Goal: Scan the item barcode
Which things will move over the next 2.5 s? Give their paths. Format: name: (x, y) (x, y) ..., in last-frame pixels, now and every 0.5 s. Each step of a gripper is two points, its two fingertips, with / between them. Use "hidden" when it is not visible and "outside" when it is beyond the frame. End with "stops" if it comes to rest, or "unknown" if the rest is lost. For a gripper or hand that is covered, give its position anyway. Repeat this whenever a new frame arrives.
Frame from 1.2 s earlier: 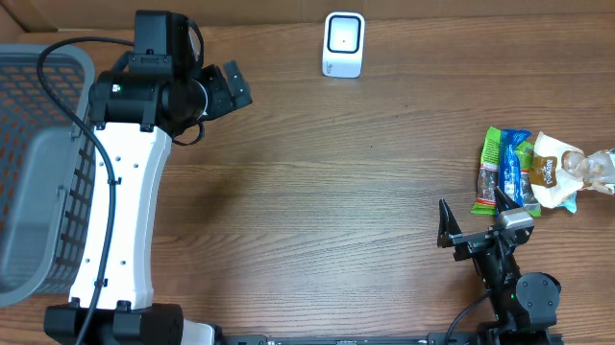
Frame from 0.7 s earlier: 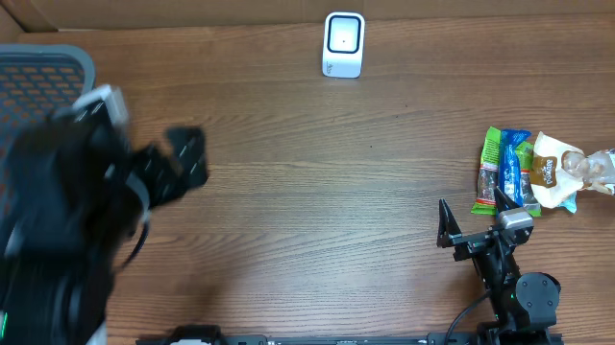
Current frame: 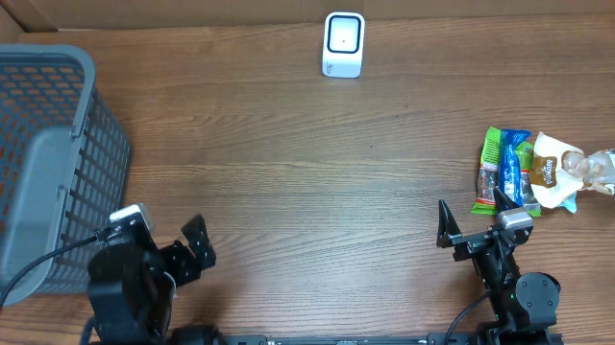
robot's left gripper: (143, 240)/(195, 218) (159, 196)/(218, 196) (174, 197)/(228, 203) (180, 199)/(232, 205) stops

